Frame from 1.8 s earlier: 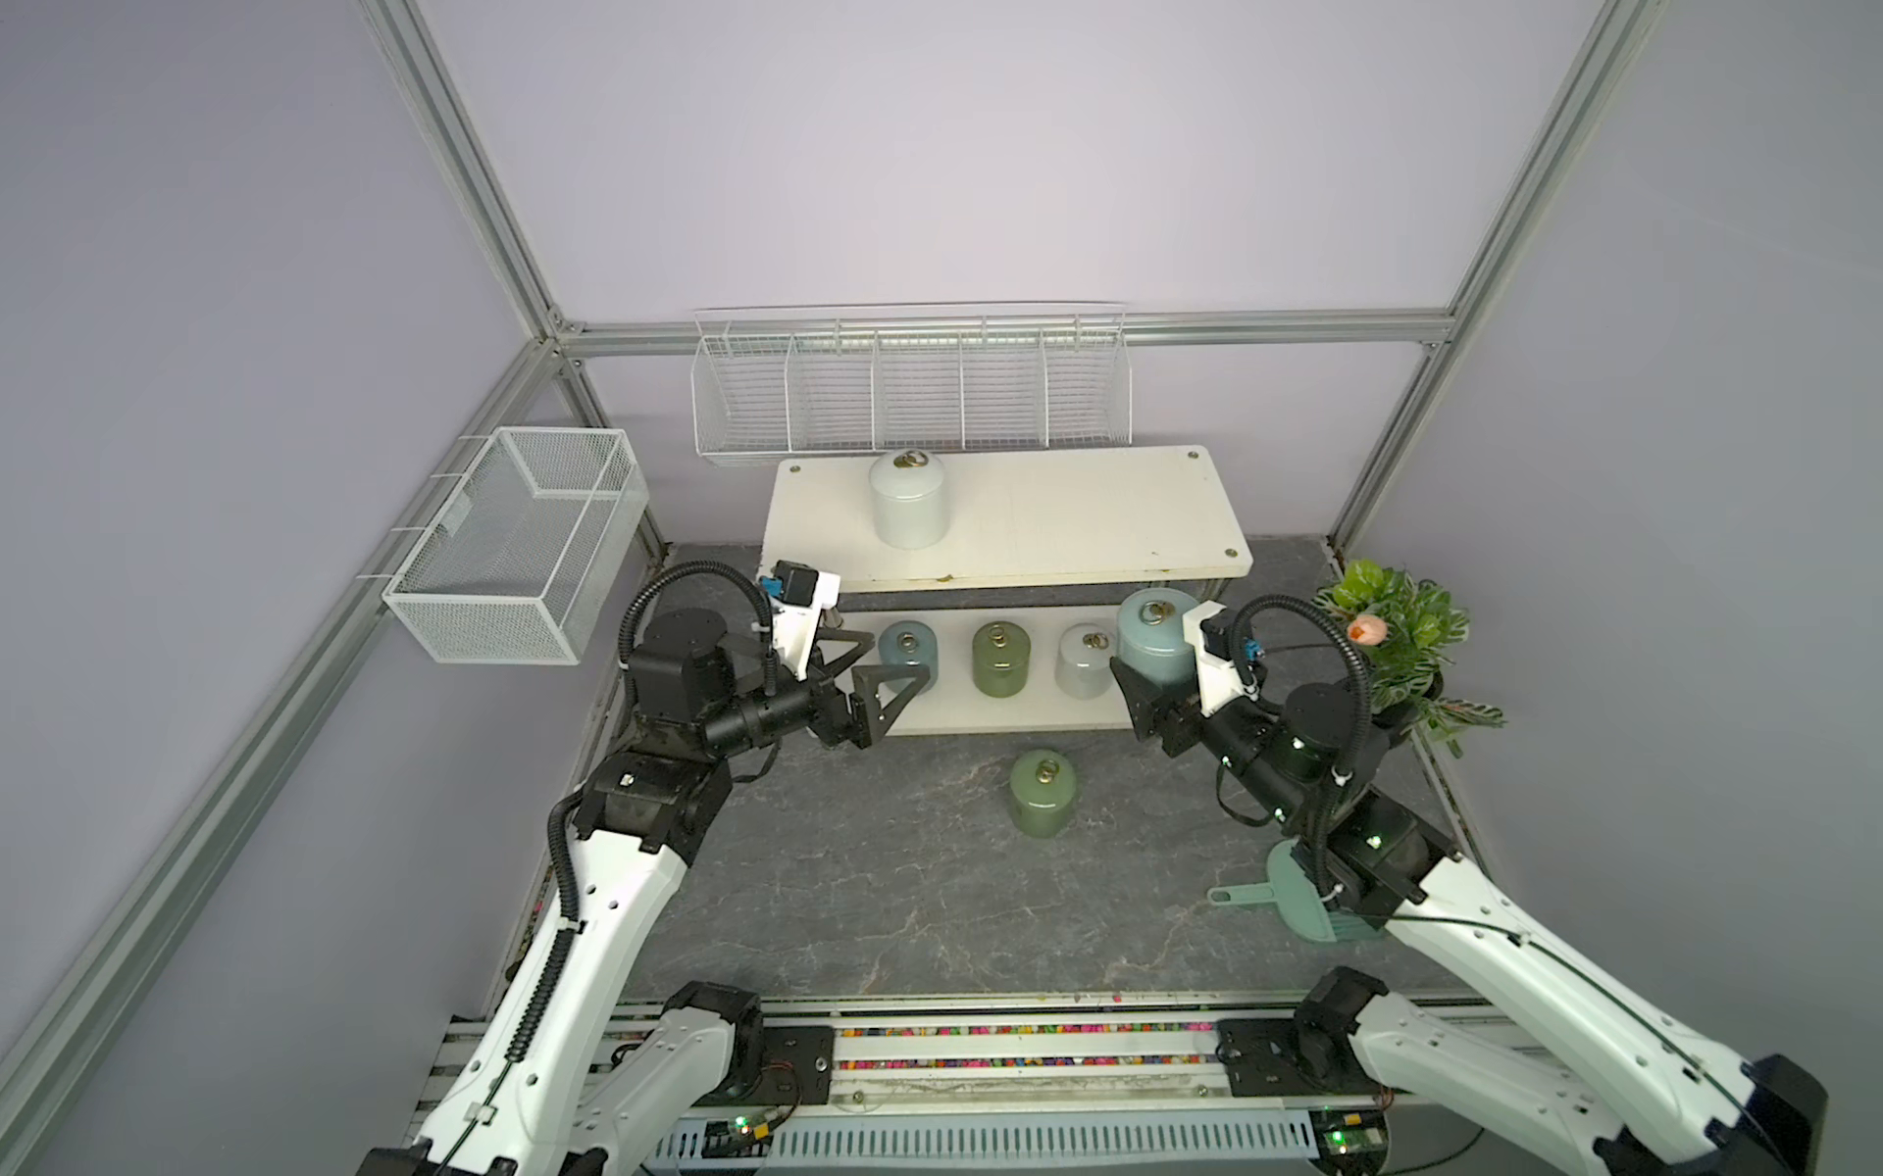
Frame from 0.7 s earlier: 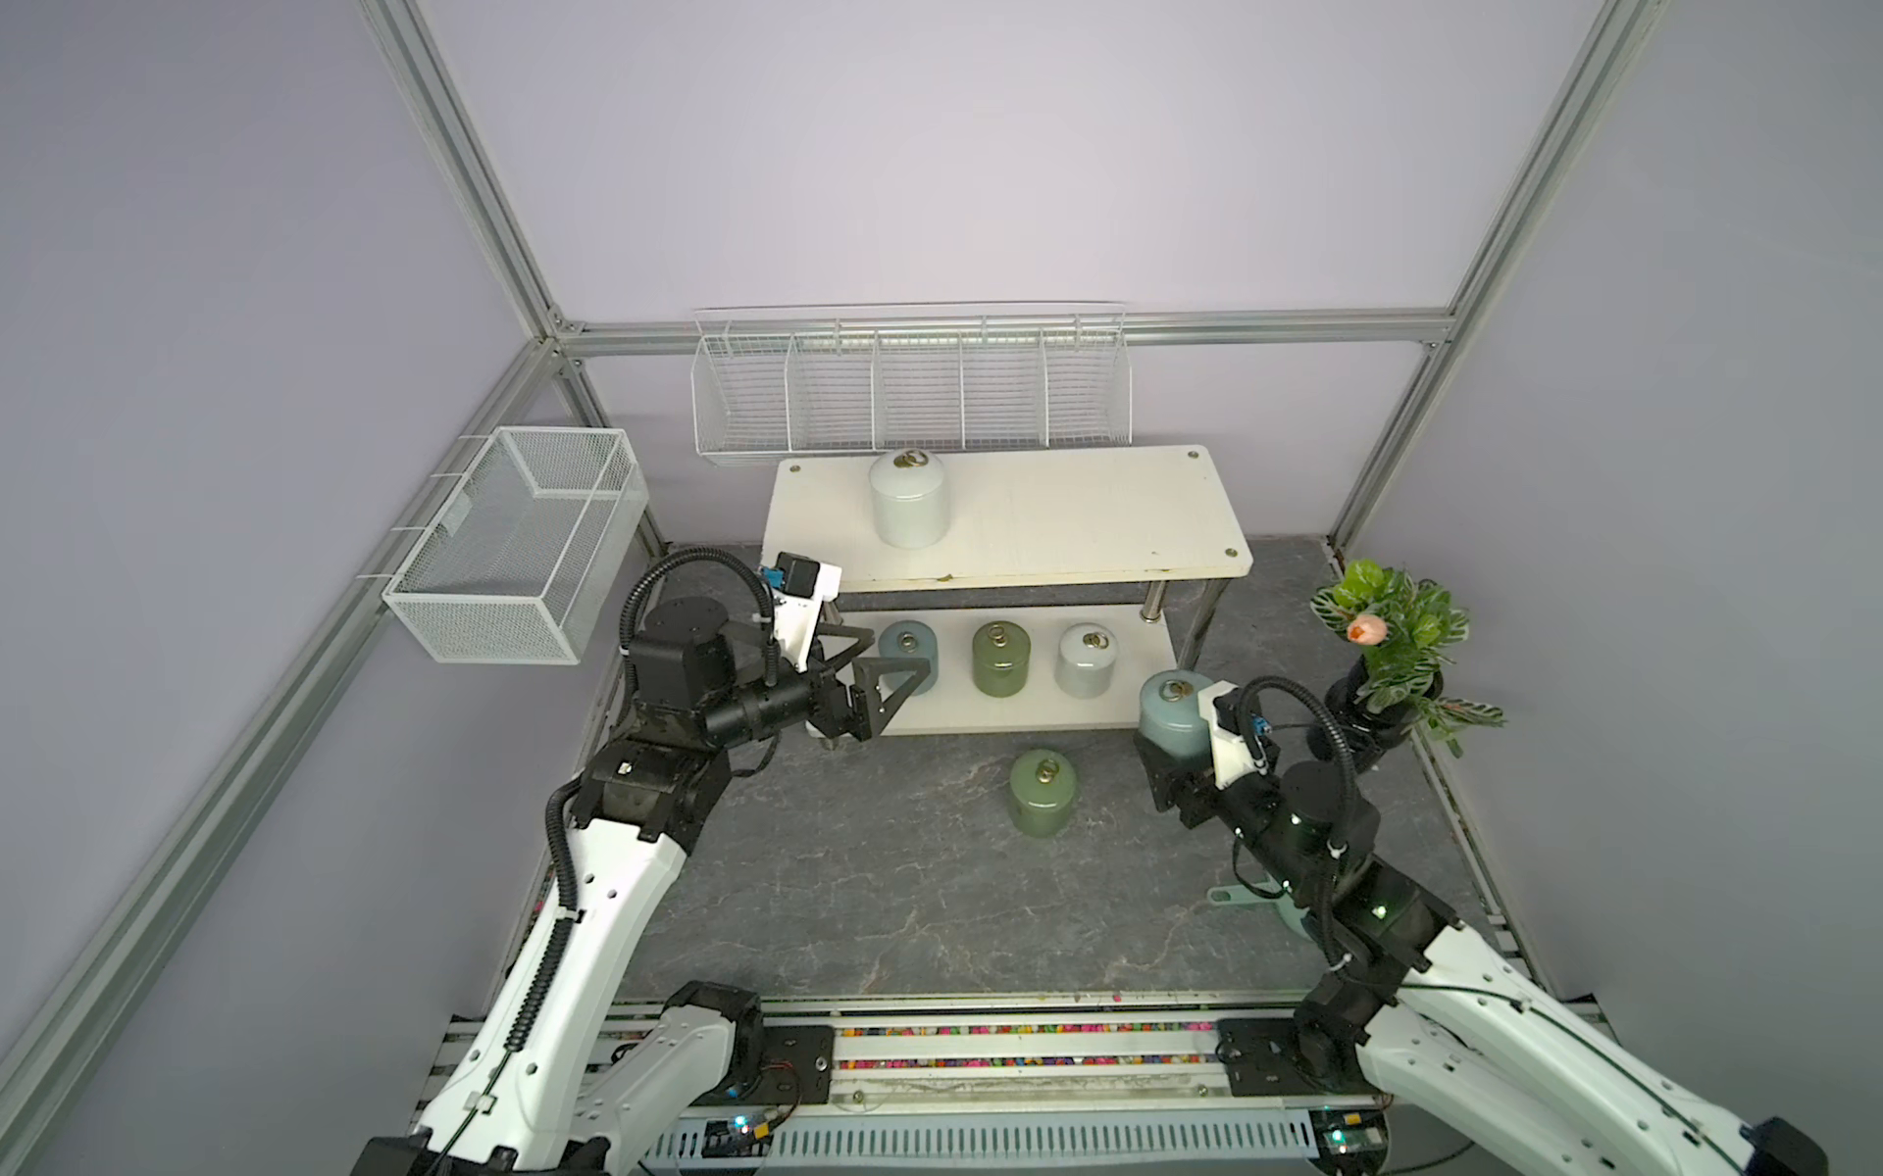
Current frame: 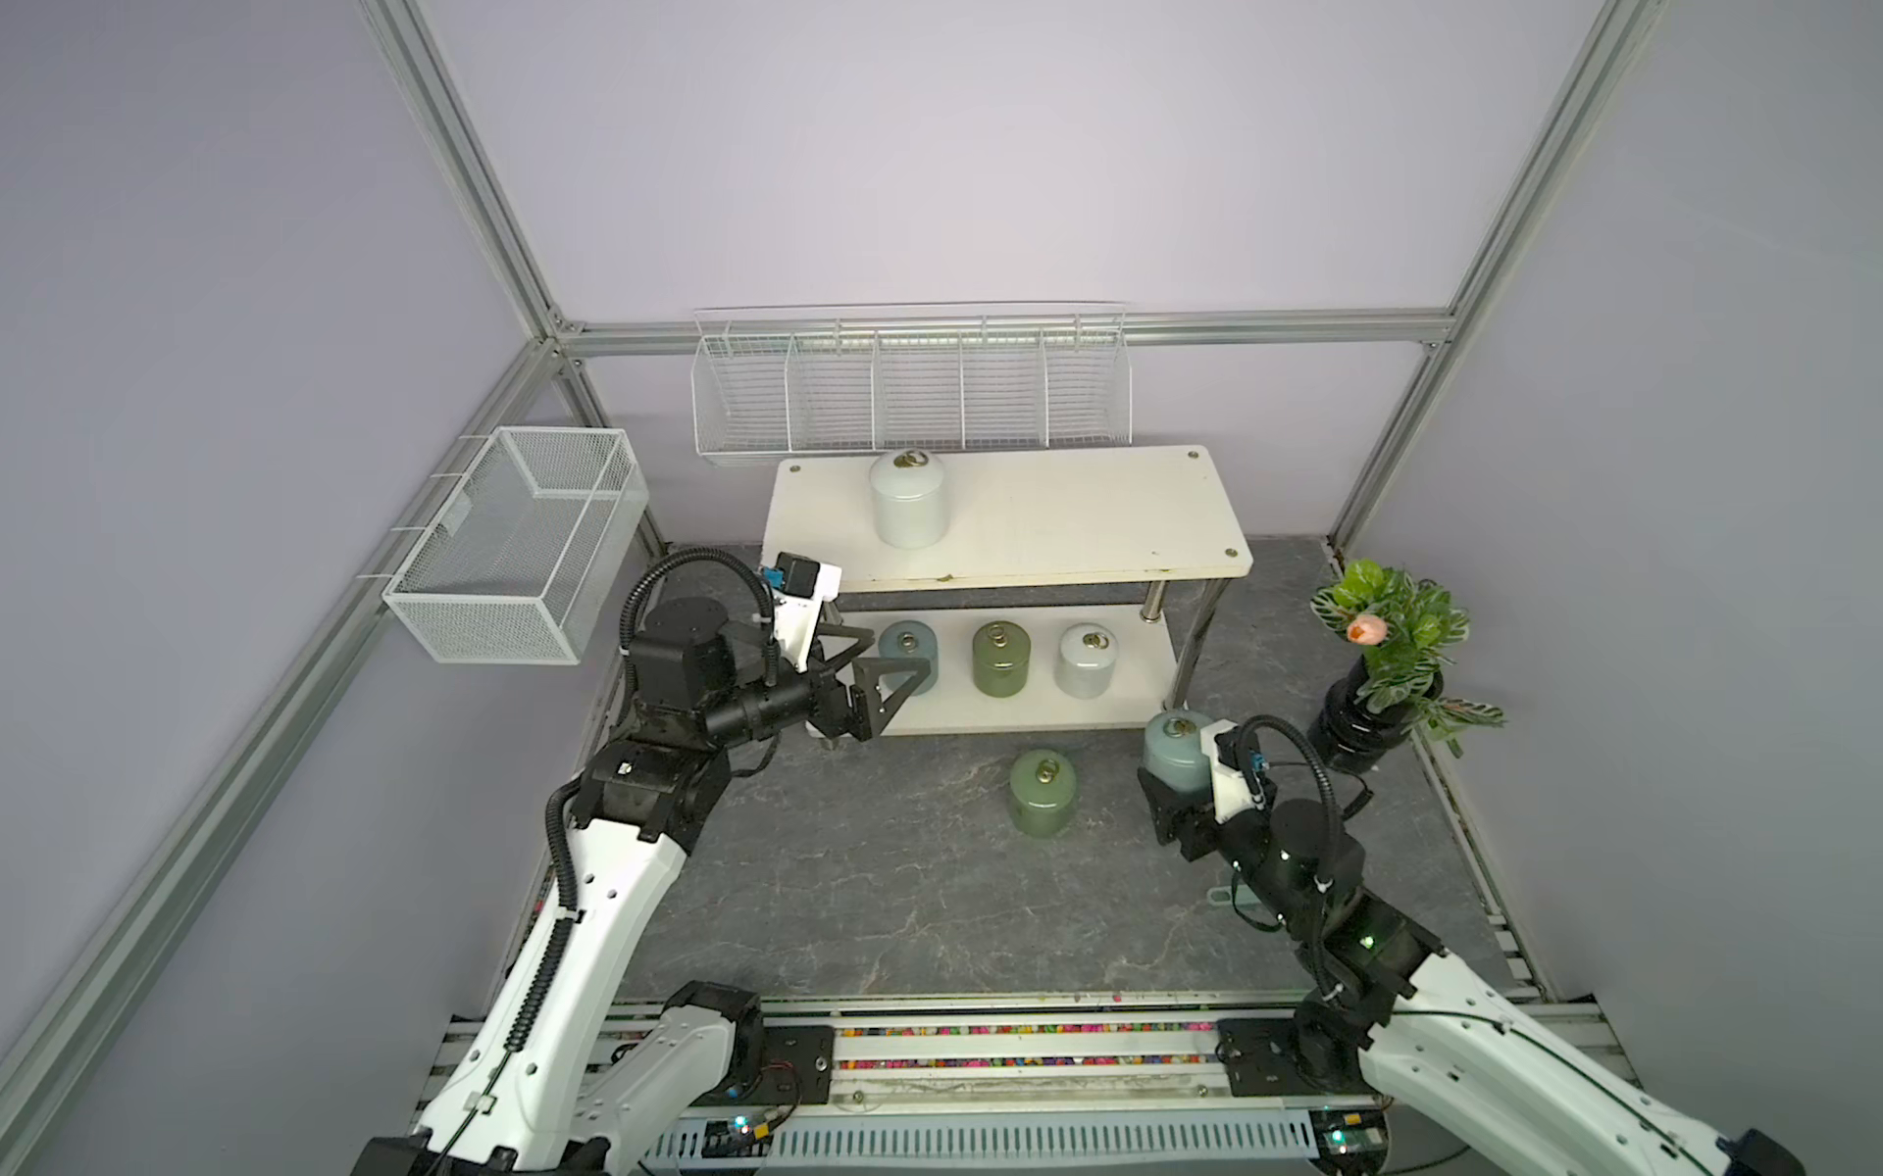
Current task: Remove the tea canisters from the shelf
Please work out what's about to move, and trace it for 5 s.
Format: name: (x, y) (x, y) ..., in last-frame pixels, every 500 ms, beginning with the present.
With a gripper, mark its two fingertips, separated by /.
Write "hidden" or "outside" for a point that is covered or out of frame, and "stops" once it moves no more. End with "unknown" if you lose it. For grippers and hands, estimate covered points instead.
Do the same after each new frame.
large pale blue tea canister: (1180, 750) (1173, 770) (1169, 781) (1161, 788) (1154, 790) (1148, 791) (1142, 788) (1136, 785) (1134, 793) (1136, 805) (1151, 815)
robot's right gripper: (1143, 768)/(1201, 744) (1141, 786)/(1197, 765) (1136, 799)/(1191, 781) (1130, 803)/(1184, 785) (1125, 808)/(1178, 791) (1119, 806)/(1172, 790) (1118, 806)/(1172, 795) (1105, 797)/(1160, 789) (1100, 799)/(1157, 792) (1102, 817)/(1162, 807) (1105, 843)/(1173, 829)

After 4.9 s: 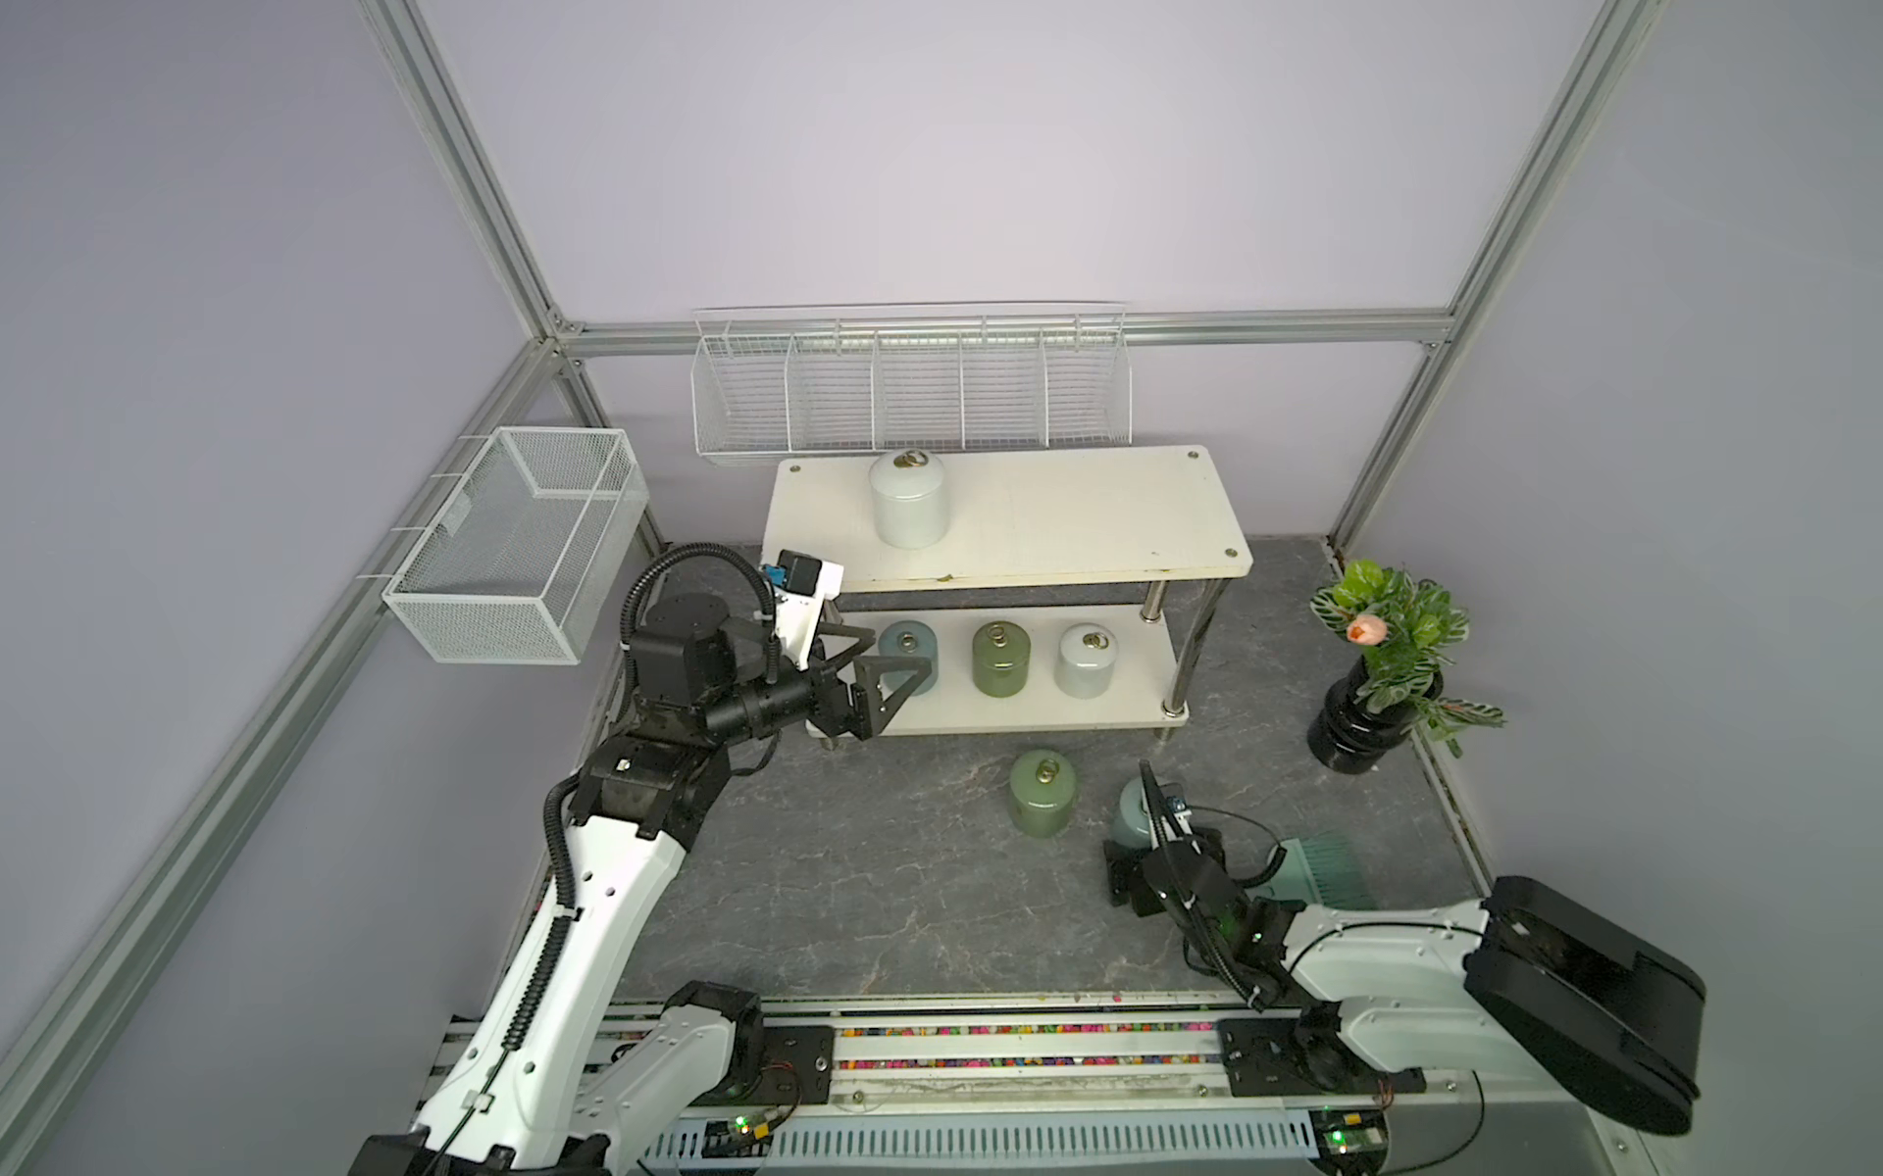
robot's left gripper: (875, 636)/(926, 665) (874, 636)/(926, 666) (873, 635)/(925, 666) (868, 633)/(923, 664) (853, 632)/(910, 664) (843, 610)/(904, 635) (807, 567)/(873, 572) (805, 577)/(873, 573) (796, 559)/(875, 582) (836, 521)/(908, 547) (865, 499)/(932, 529)
robot's right gripper: (1104, 842)/(1173, 828) (1116, 833)/(1178, 821) (1138, 823)/(1201, 813) (1126, 794)/(1192, 778) (1099, 772)/(1166, 749) (1089, 765)/(1155, 738) (1083, 766)/(1148, 737) (1077, 764)/(1143, 733) (1074, 766)/(1138, 734) (1085, 759)/(1152, 728) (1086, 759)/(1152, 727)

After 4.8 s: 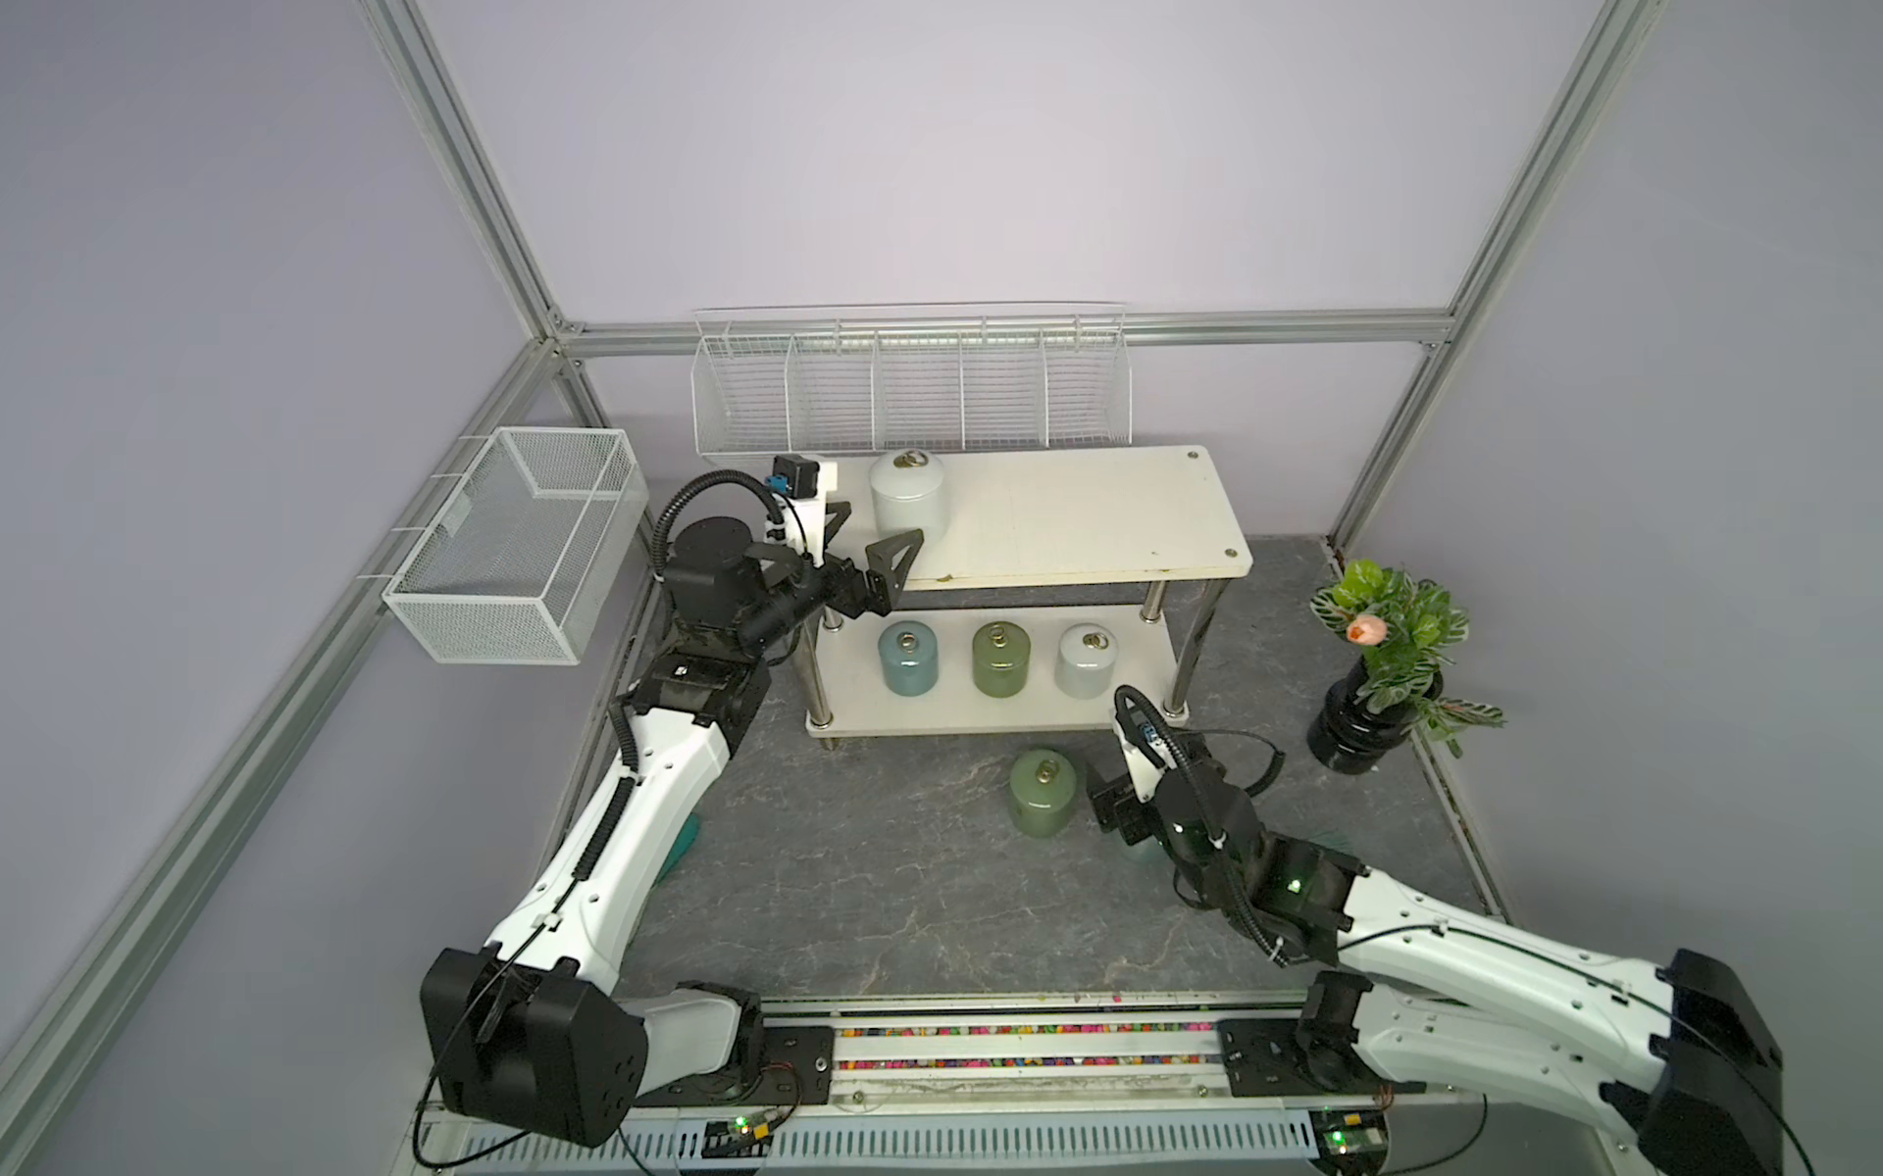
large white tea canister: (909, 497) (909, 497) (909, 497) (909, 497) (907, 495) (905, 497) (903, 503) (900, 514) (897, 520) (893, 522) (881, 537)
robot's left gripper: (851, 508)/(920, 537) (880, 492)/(944, 523) (895, 480)/(958, 513) (903, 477)/(960, 508) (908, 478)/(958, 506) (908, 478)/(958, 507) (902, 483)/(955, 514) (896, 493)/(949, 525) (892, 500)/(946, 532) (887, 498)/(942, 531) (873, 508)/(930, 544)

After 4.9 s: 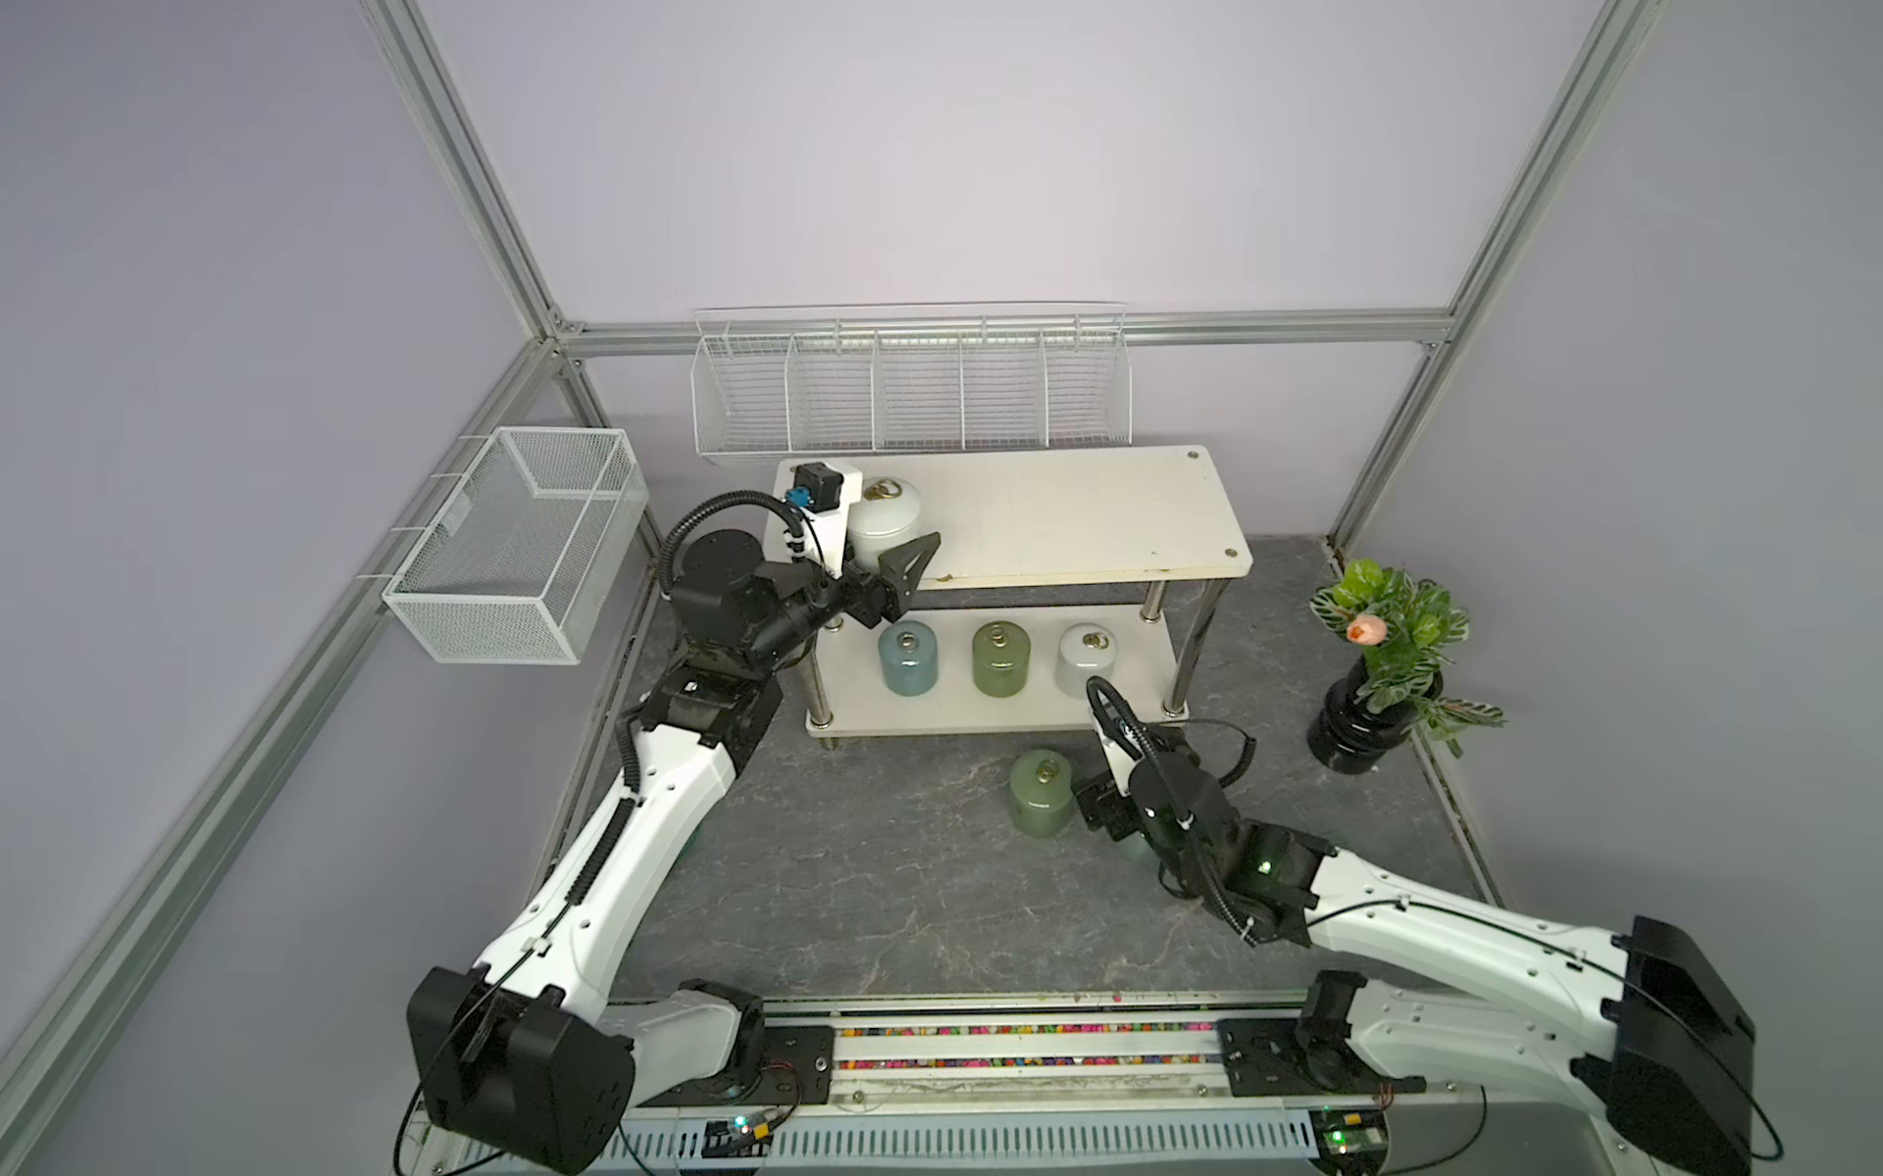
large white tea canister: (886, 526) (864, 578) (843, 631) (863, 678) (894, 723) (903, 747) (906, 773) (916, 790) (927, 807) (939, 819) (946, 820)
robot's left gripper: (880, 503)/(936, 538) (851, 563)/(909, 596) (834, 613)/(893, 642) (874, 657)/(928, 687) (890, 703)/(941, 734) (895, 729)/(945, 760) (900, 756)/(949, 786) (916, 779)/(963, 809) (914, 804)/(960, 831) stops

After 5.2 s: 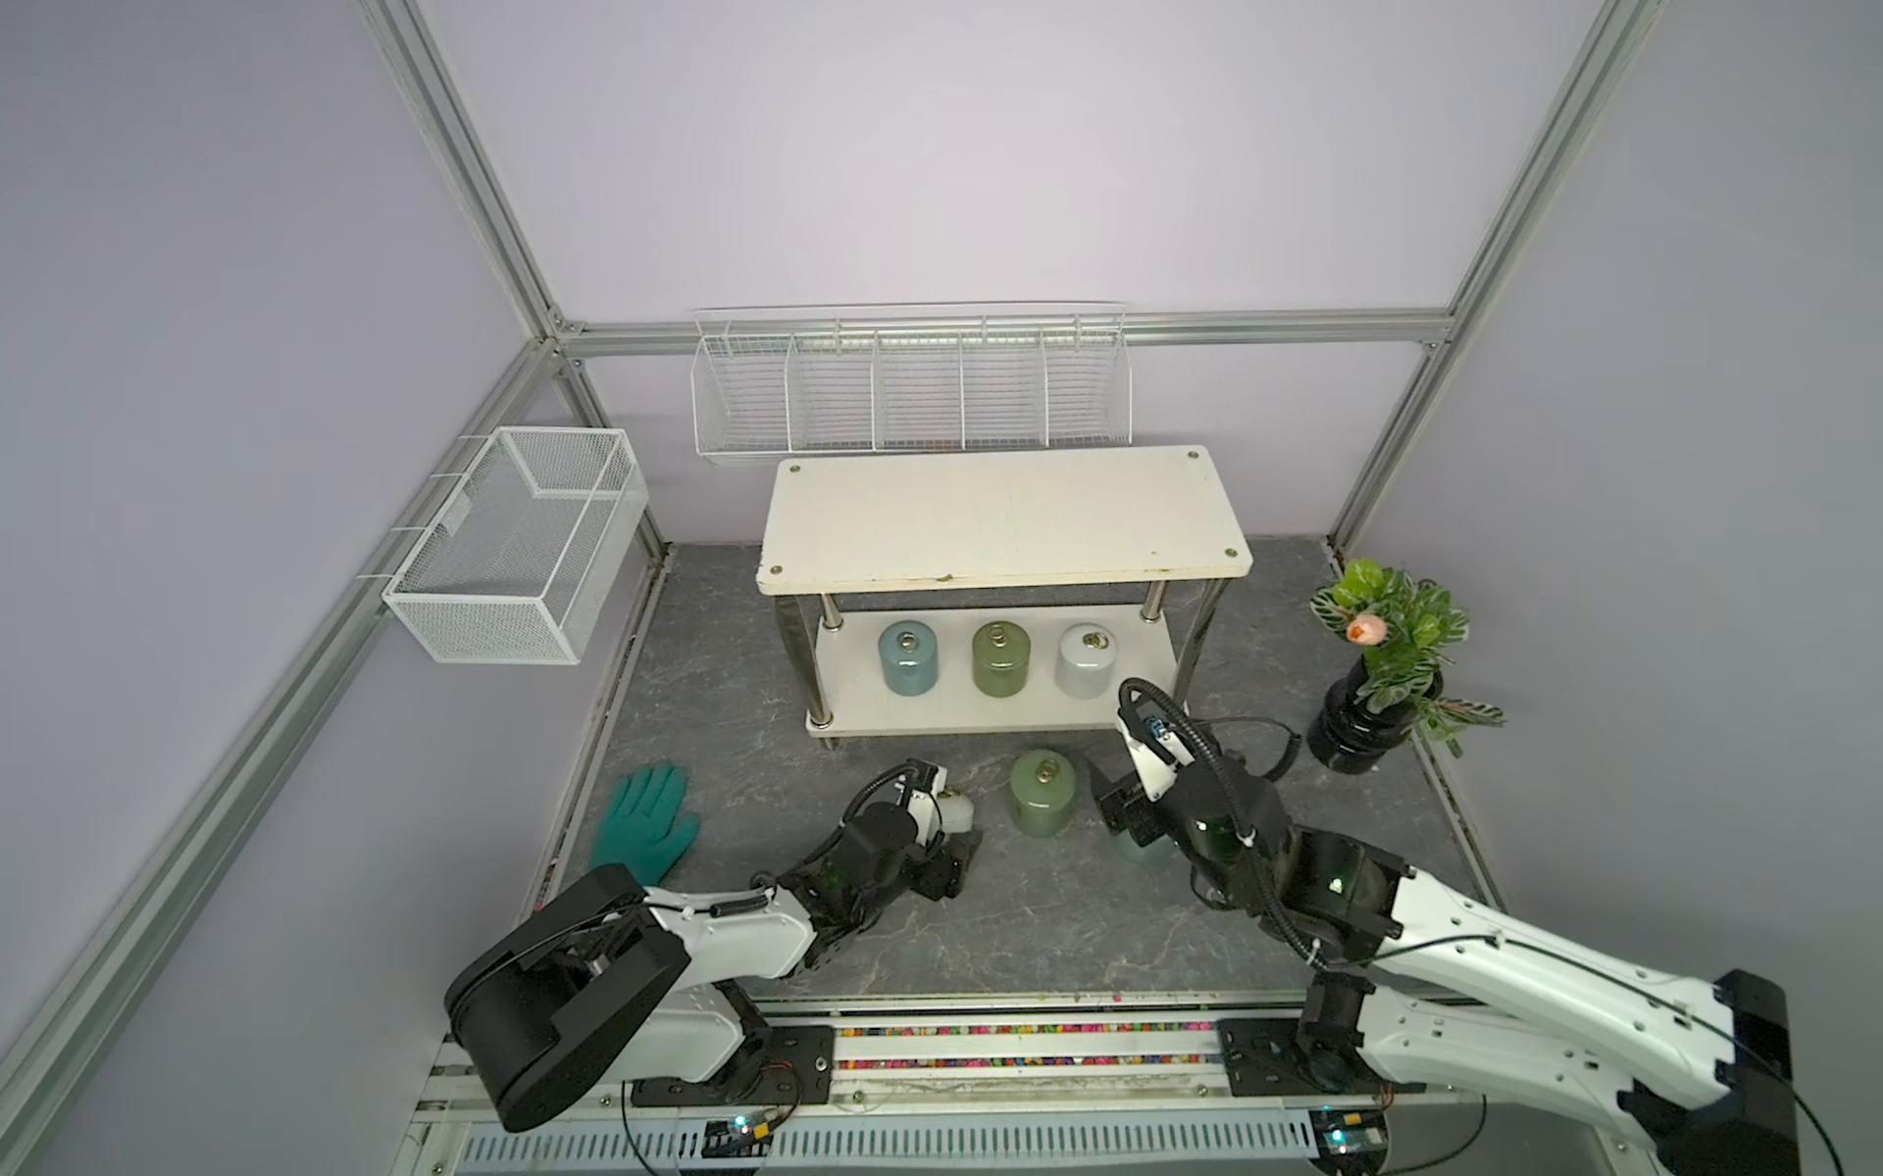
large white tea canister: (947, 820) (983, 814) (992, 818) (999, 820) (993, 820) (978, 820) (968, 817) (968, 817) (965, 820) stops
robot's left gripper: (926, 818)/(977, 840) (966, 813)/(1018, 834) (966, 822)/(1021, 840) (979, 833)/(1035, 850) (979, 837)/(1036, 852) (942, 815)/(1000, 814) (940, 822)/(998, 816) (932, 830)/(995, 826) (917, 852)/(992, 849) (898, 865)/(975, 865) (877, 875)/(954, 878)

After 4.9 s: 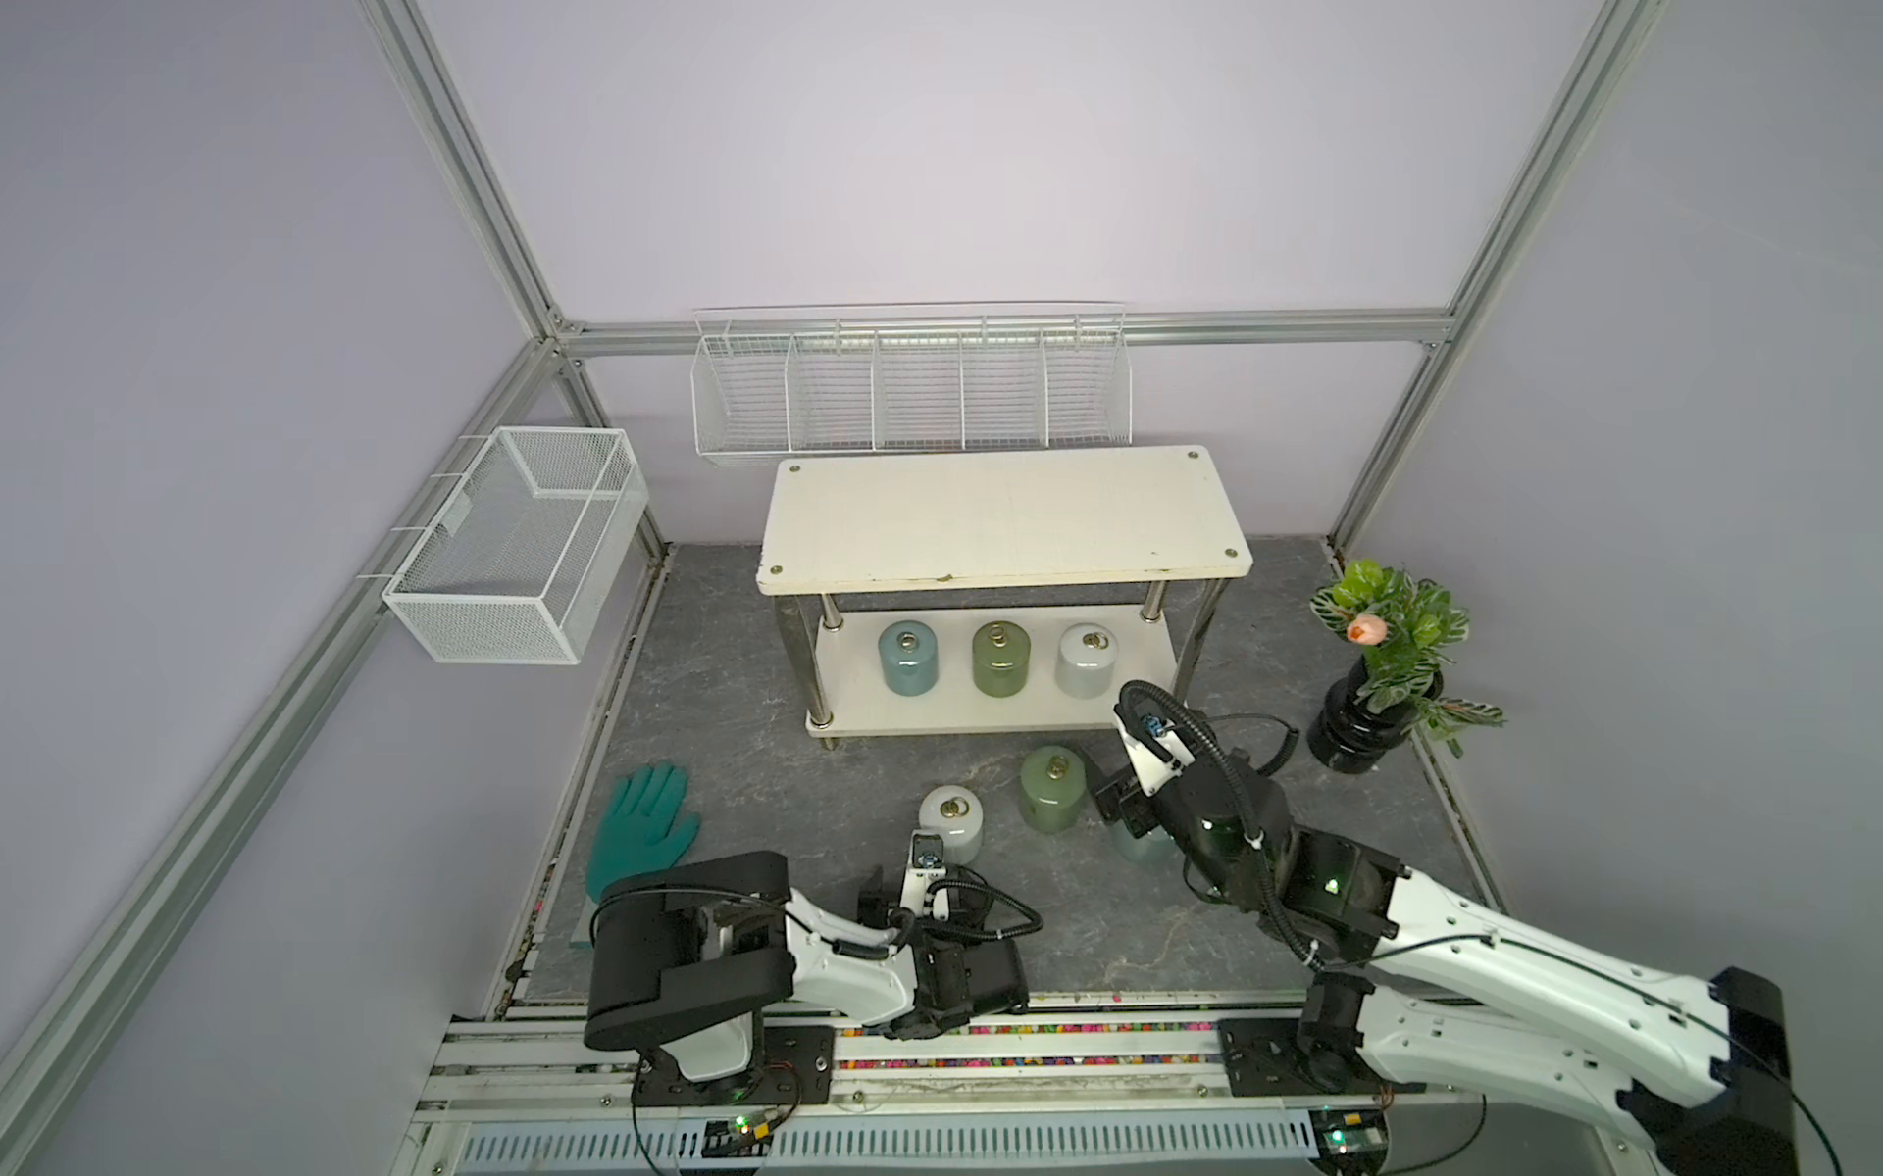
robot's left gripper: (878, 874)/(956, 875) (858, 884)/(937, 889) (846, 863)/(930, 864) (818, 817)/(905, 814) (782, 798)/(864, 783) (813, 780)/(893, 768) (836, 752)/(913, 749) (853, 730)/(928, 736) (851, 721)/(925, 727) (864, 702)/(937, 710) (867, 696)/(940, 705)

